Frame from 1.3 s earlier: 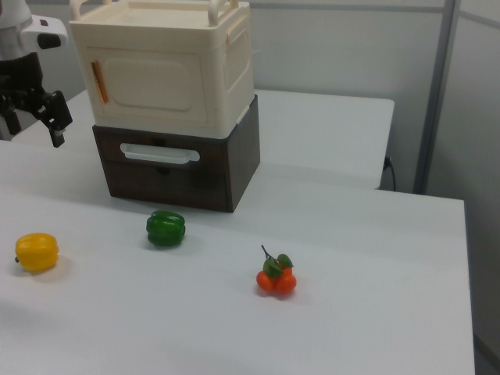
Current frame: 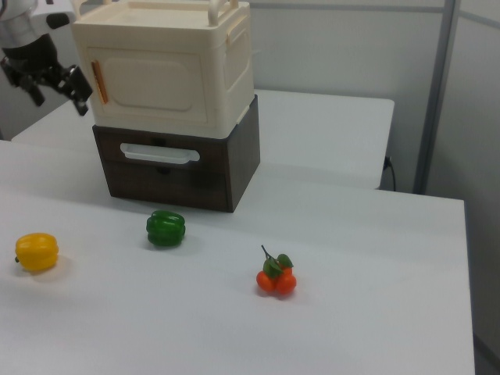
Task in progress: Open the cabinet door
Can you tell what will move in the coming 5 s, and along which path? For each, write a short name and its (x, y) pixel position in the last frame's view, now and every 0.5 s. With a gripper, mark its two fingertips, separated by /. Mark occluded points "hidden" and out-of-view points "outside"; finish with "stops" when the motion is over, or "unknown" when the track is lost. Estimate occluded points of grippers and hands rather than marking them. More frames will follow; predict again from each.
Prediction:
cream cabinet door with orange handle: (148, 84) (148, 84) (148, 84) (148, 84) (148, 84) (148, 84) (146, 88) (150, 96) (159, 107) (169, 115) (178, 117)
gripper: (84, 113)/(44, 104) (94, 94)/(66, 88) (105, 93)/(80, 89) (110, 89)/(87, 85) (108, 84)/(92, 82) (104, 84)/(98, 84) (101, 88)/(96, 87) (89, 105)/(84, 105) (106, 155)/(87, 152) (141, 178)/(103, 165) (112, 152)/(72, 139)

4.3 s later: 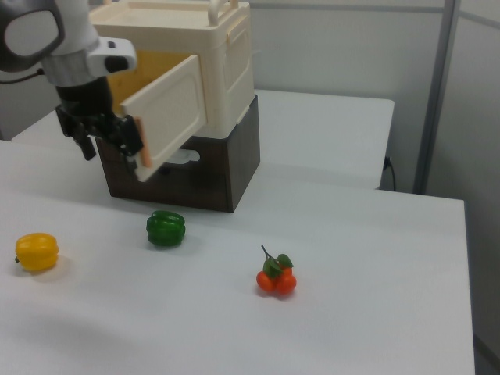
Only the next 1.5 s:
cream cabinet door with orange handle: (166, 115) (175, 116) (185, 118) (193, 119)
gripper: (130, 171)/(94, 160) (133, 165)/(94, 152) (67, 140)/(28, 129) (61, 147)/(20, 137)

